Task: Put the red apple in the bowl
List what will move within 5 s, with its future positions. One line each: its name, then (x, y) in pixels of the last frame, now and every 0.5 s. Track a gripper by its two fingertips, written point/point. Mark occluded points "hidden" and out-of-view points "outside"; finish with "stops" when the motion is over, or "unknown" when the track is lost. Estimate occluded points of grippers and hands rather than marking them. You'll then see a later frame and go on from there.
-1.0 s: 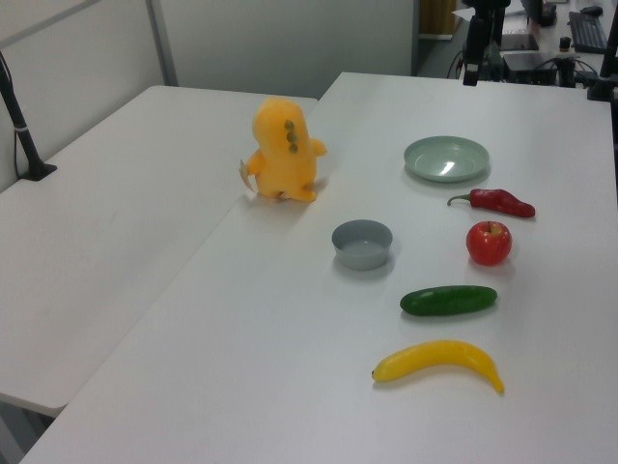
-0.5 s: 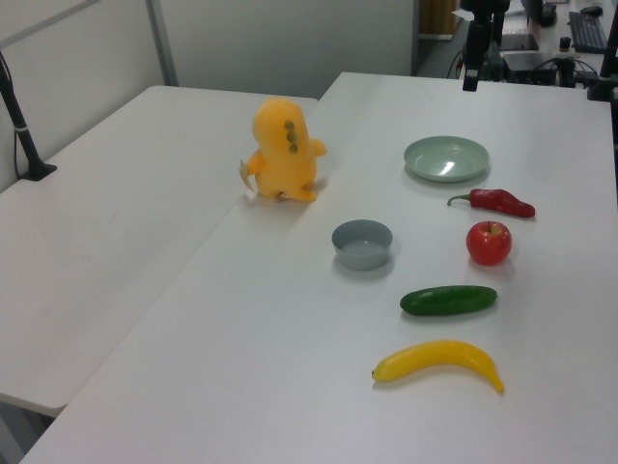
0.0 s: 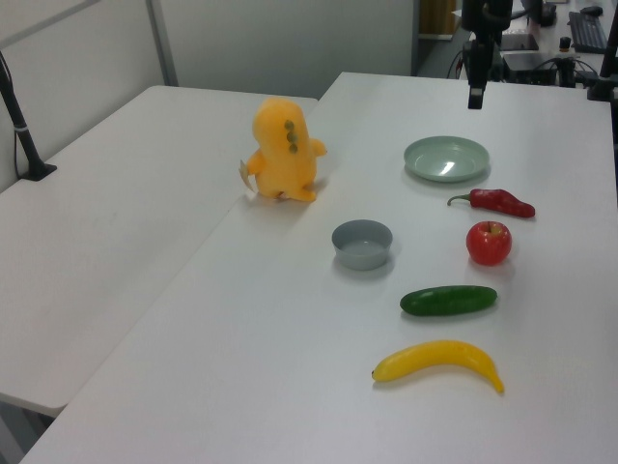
red apple: (489, 244) (489, 244) (489, 244) (489, 244) (489, 244) (489, 244) (488, 241) (486, 235) (460, 200) (408, 170) (371, 187)
gripper: (478, 92)/(474, 108) (490, 124)/(487, 143) (507, 153)/(505, 174) (501, 186)/(500, 209) (492, 204)/(491, 228) (486, 227)/(482, 252) (486, 235)/(483, 259) (488, 234)/(485, 255) (462, 197)/(457, 217) (408, 161)/(398, 177) (375, 184)/(360, 198)

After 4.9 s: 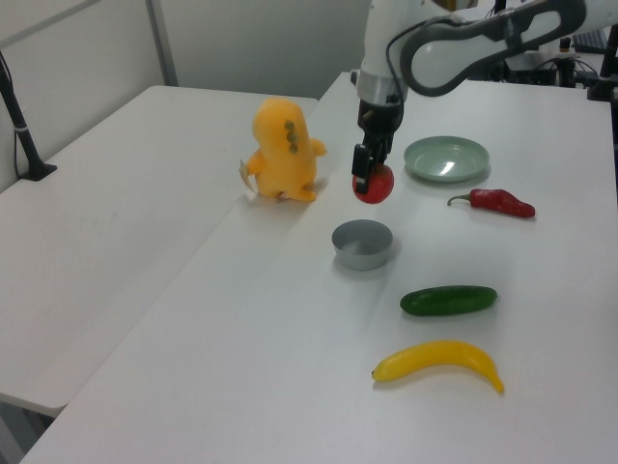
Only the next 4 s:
red apple: (373, 183) (366, 204) (358, 214) (358, 229) (359, 237) stops
gripper: (377, 176)/(363, 191) (370, 198)/(356, 213) (362, 207)/(348, 222) (359, 212)/(342, 228) (359, 205)/(341, 222) (410, 133)/(393, 151) (486, 52)/(466, 67) (475, 53)/(458, 68) (458, 61)/(446, 75)

